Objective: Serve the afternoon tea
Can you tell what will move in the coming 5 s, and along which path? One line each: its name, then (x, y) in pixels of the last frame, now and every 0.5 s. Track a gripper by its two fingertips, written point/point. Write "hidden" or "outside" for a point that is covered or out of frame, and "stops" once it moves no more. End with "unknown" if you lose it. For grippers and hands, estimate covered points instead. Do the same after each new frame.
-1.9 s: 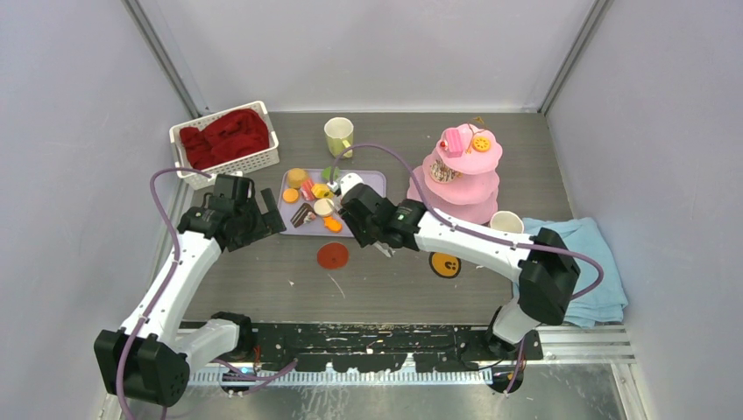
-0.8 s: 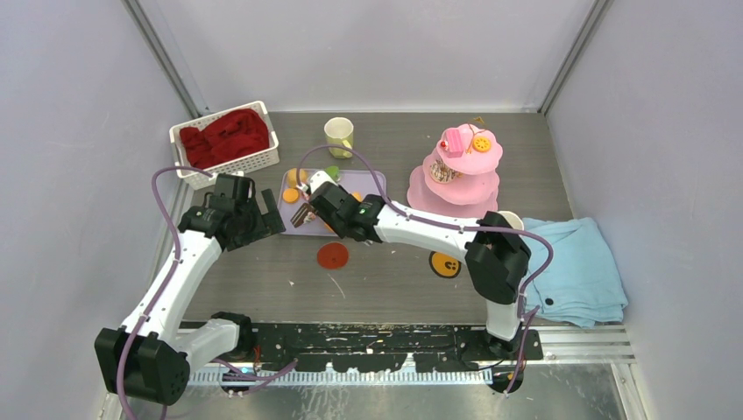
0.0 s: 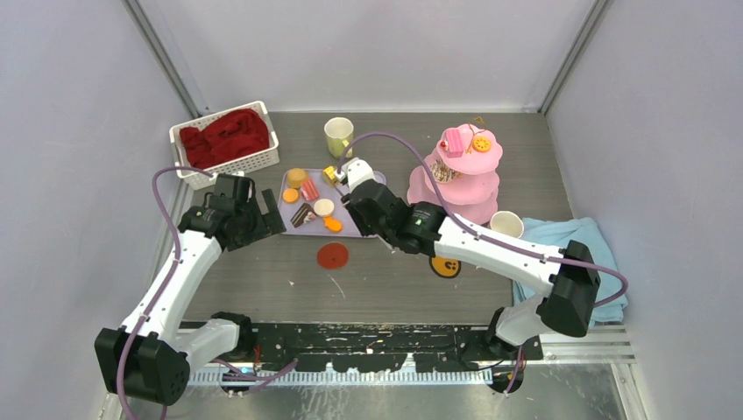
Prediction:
yellow cake slice: (331, 174) (378, 172) (421, 174) (460, 171) (485, 154) (489, 142) (485, 145) (481, 146) (476, 151) stops
metal serving tongs: (361, 212) (405, 219) (446, 226) (482, 227) (501, 216) (499, 207) hidden hidden hidden (471, 209) (431, 225)
robot's right gripper: (358, 216)/(368, 208) (392, 217)/(404, 211) (451, 235)/(464, 231) (474, 233)/(488, 231) (500, 219)/(515, 218) (490, 208)/(506, 206) (490, 209)/(505, 207) (483, 207)/(497, 204) (470, 211)/(490, 206) (476, 203)/(491, 200) (425, 233)/(432, 228)

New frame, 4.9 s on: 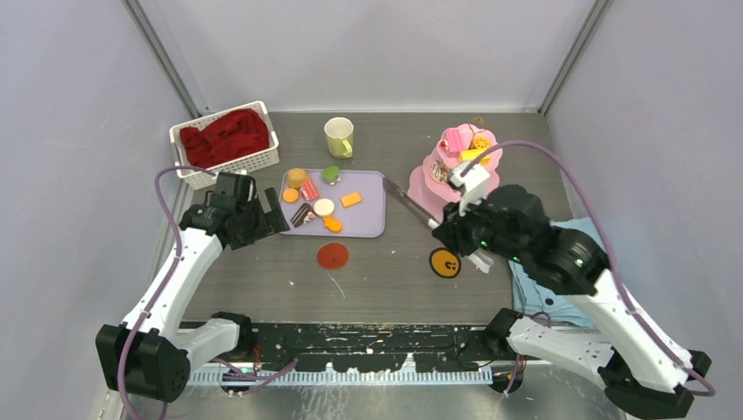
red striped cake slice: (309, 189) (309, 189) (309, 189) (309, 188) (311, 185) (337, 178) (411, 178) (447, 184) (459, 192) (475, 191) (494, 181)
metal serving tongs: (435, 225) (396, 221) (357, 216) (339, 212) (338, 209) (366, 213) (434, 223) (462, 229) (470, 235) (483, 233) (499, 222)
robot's right gripper: (433, 230)/(440, 225) (382, 234)/(392, 228) (349, 221)/(362, 213) (333, 216)/(348, 207) (330, 215)/(340, 208) (361, 211)/(372, 205) (433, 230)/(446, 226) (455, 231)/(468, 228) (465, 237)/(479, 236) (477, 235)/(492, 236) (495, 222)/(509, 223)

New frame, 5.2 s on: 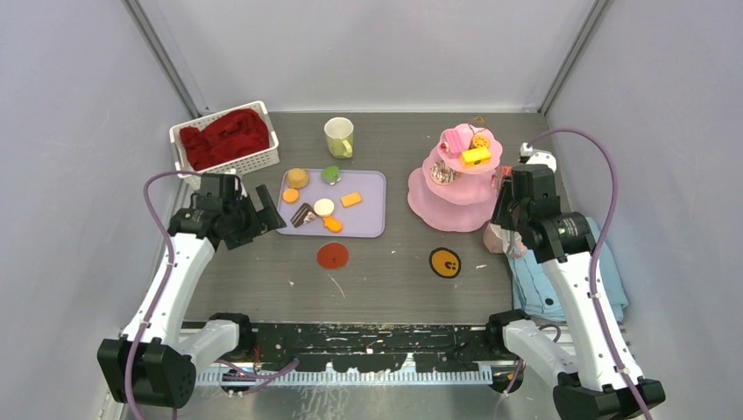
red striped cake slice: (505, 174) (513, 160) (497, 174) (487, 180) (484, 181) hidden hidden hidden hidden hidden hidden
metal serving tongs: (509, 215) (514, 202) (500, 209) (493, 212) (496, 211) (506, 212) (516, 205) (502, 175) (447, 197) (399, 233) (382, 226)
robot's right gripper: (499, 211)/(513, 214) (509, 197)/(520, 203) (491, 200)/(499, 206) (482, 199)/(489, 205) (484, 201)/(494, 211) (493, 204)/(505, 214) (512, 203)/(522, 211) (493, 172)/(501, 173) (454, 198)/(460, 195) (398, 240)/(406, 235) (380, 230)/(388, 227)

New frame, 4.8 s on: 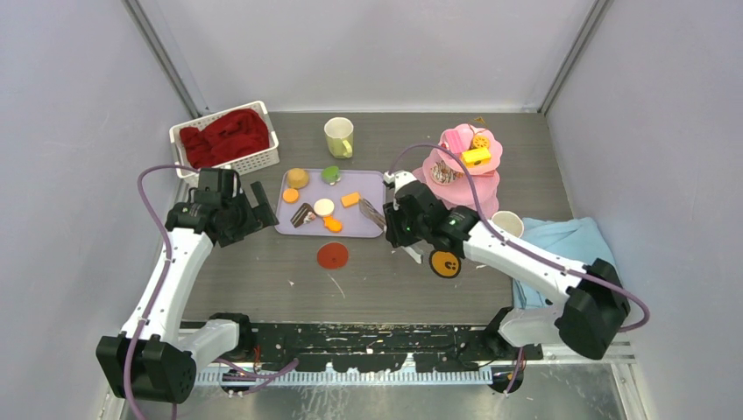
orange rectangular biscuit: (351, 200) (351, 200) (355, 199) (358, 199) (359, 200) (363, 197) (366, 195) (365, 196) (367, 194) (366, 179) (371, 179)
metal serving tongs: (390, 231) (368, 218) (366, 222) (385, 228) (370, 230) (378, 228) (385, 228) (387, 229) (386, 226) (388, 213) (397, 216)
robot's right gripper: (388, 236)/(396, 233) (365, 222)/(373, 219) (362, 227)/(369, 224) (383, 233)/(390, 231) (369, 235)/(379, 232) (373, 234)/(383, 231) (386, 229)/(400, 224) (384, 234)/(400, 227) (383, 230)/(396, 224) (386, 219)/(398, 214) (392, 218)/(405, 213)

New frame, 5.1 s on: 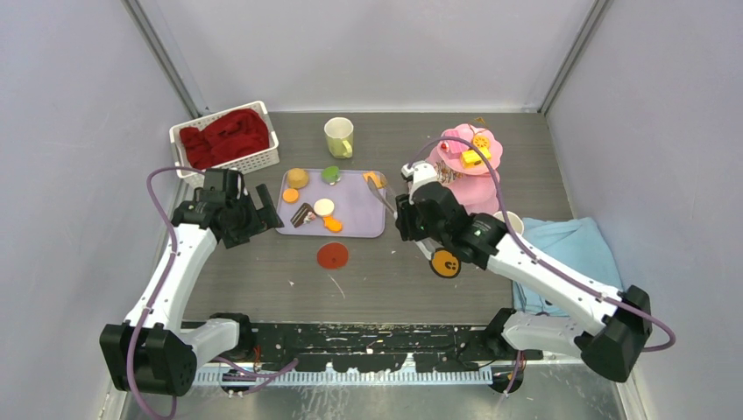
orange rectangular biscuit: (373, 180) (412, 198) (452, 200) (455, 198) (456, 198) (459, 197) (460, 193) (461, 191) hidden (462, 194) (462, 194)
metal serving tongs: (399, 218) (434, 236) (470, 240) (472, 237) (463, 239) (468, 237) (470, 234) (470, 232) (433, 235) (375, 236) (354, 232)
robot's right gripper: (398, 222)/(410, 218) (431, 241)/(445, 239) (464, 237)/(478, 237) (472, 231)/(484, 232) (455, 239)/(465, 238) (460, 243)/(471, 242) (465, 240)/(475, 239) (466, 236)/(477, 235) (423, 241)/(432, 237) (371, 242)/(381, 237) (353, 237)/(366, 230)

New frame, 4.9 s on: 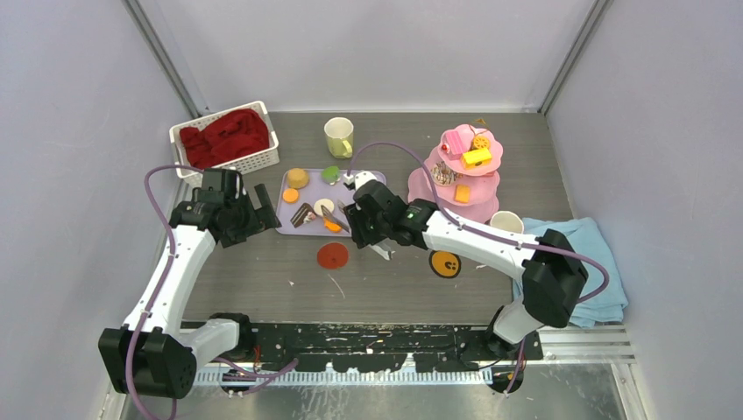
round cream pastry: (324, 208) (316, 199) (337, 187) (356, 176) hidden hidden hidden hidden hidden hidden hidden
metal serving tongs: (355, 232) (348, 229) (364, 221) (384, 216) (417, 223) (426, 226) (432, 222) (429, 221) (429, 224) stops
robot's right gripper: (354, 238)/(368, 231) (350, 236)/(359, 231) (356, 229)/(362, 226) (392, 223)/(399, 220) (424, 230)/(431, 227) (434, 234)/(441, 232) (442, 228)/(448, 226) (436, 226)/(442, 224) (429, 234)/(439, 230) (427, 239)/(439, 235) (424, 241)/(435, 238)

